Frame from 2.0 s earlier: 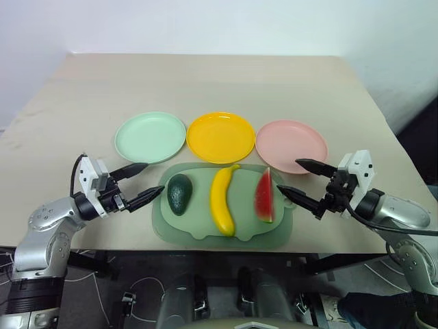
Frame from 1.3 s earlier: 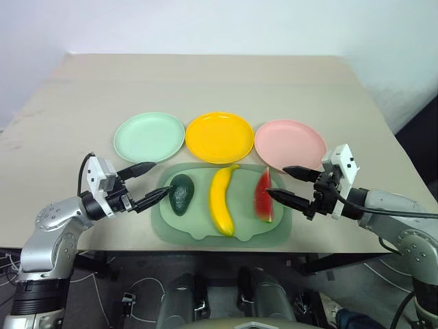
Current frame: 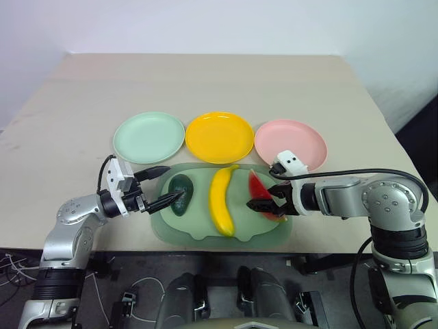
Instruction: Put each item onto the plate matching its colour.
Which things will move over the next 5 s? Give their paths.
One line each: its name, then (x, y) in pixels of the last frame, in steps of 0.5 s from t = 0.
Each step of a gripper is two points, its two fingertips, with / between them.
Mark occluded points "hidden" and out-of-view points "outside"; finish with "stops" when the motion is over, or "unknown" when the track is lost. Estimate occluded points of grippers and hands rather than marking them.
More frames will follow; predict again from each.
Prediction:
red watermelon slice: (264, 197) (268, 186) (274, 157) (285, 137) (286, 135) (284, 135) (285, 136) (286, 136) stops
yellow banana: (220, 200) (220, 200) (218, 200) (215, 201) (215, 201) (215, 201) (215, 201) (215, 201) (215, 201) (213, 195) (228, 159)
left gripper: (170, 168)/(184, 192) (166, 169)/(180, 193) (162, 168)/(176, 191) (159, 166)/(176, 188) (159, 164)/(175, 187) (161, 158)/(176, 183) stops
right gripper: (266, 191)/(246, 204) (264, 176)/(254, 192) (272, 152)/(260, 162) (284, 133)/(273, 142) (286, 130)/(269, 141) (262, 142)/(240, 155) (237, 158)/(218, 172) (216, 171)/(198, 184) (214, 172)/(200, 185) (208, 168)/(198, 181) (226, 132)/(215, 143)

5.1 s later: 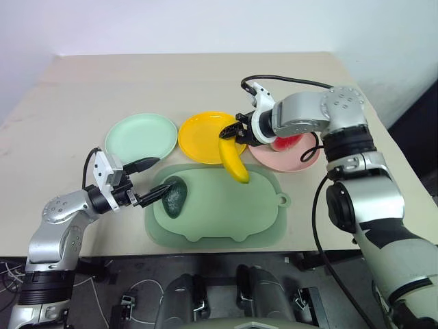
yellow banana: (231, 152) (216, 138) (204, 137) (192, 137) (193, 137) (195, 137) (197, 137) (199, 136) (203, 136) stops
dark green avocado: (174, 196) (174, 196) (173, 197) (170, 197) (171, 197) (172, 196) (174, 195) (177, 195) (182, 183) (186, 180) (186, 183)
left gripper: (161, 159)/(175, 183) (158, 163)/(174, 186) (157, 166)/(173, 190) (155, 166)/(171, 191) (151, 165)/(168, 189) (149, 163)/(167, 187) (158, 170)/(176, 191) (166, 176)/(185, 194) (171, 184)/(190, 196) (171, 184)/(182, 192) (168, 174)/(184, 195)
right gripper: (229, 125)/(219, 136) (217, 114)/(207, 124) (214, 112)/(199, 120) (216, 113)/(195, 122) (233, 132)/(213, 147) (244, 154)/(227, 180) (242, 151)/(225, 179) (240, 149)/(224, 179) (246, 152)/(228, 181) (249, 155)/(231, 182) (250, 155)/(232, 183)

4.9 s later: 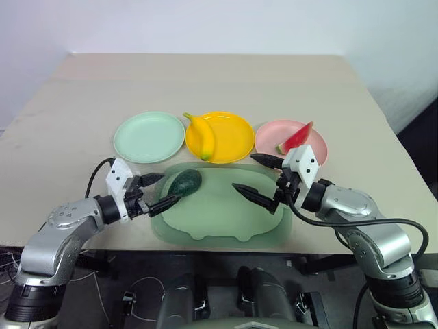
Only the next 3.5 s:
dark green avocado: (185, 184) (192, 180) (196, 176) (194, 172) (178, 154) (138, 128) (151, 134) (149, 132)
left gripper: (164, 175)/(181, 197) (183, 168)/(198, 189) (196, 163)/(210, 183) (202, 158)/(216, 176) (183, 144)/(198, 159) (144, 119)/(159, 126) (151, 121)/(170, 132) (134, 138)/(155, 156)

